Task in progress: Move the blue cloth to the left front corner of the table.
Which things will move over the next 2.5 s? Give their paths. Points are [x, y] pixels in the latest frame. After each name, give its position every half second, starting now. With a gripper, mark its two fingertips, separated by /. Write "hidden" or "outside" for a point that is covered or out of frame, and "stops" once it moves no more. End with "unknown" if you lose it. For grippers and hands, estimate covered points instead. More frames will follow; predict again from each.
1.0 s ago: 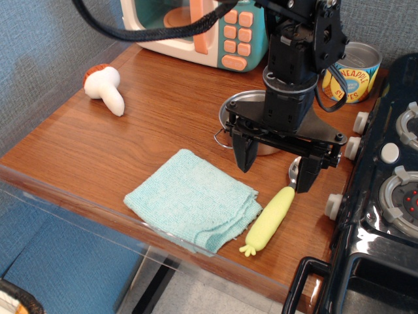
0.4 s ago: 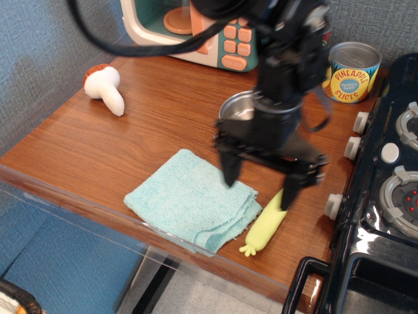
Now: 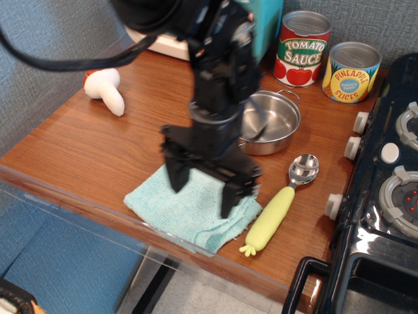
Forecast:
light blue cloth: [193, 201] [193, 200] [193, 198] [140, 173] [98, 159] [71, 144]
black robot gripper: [177, 192]/[225, 218] [160, 207]/[203, 228] [157, 208]/[198, 228] [105, 189]/[148, 201] [64, 176]/[106, 186] [38, 161]/[78, 170]

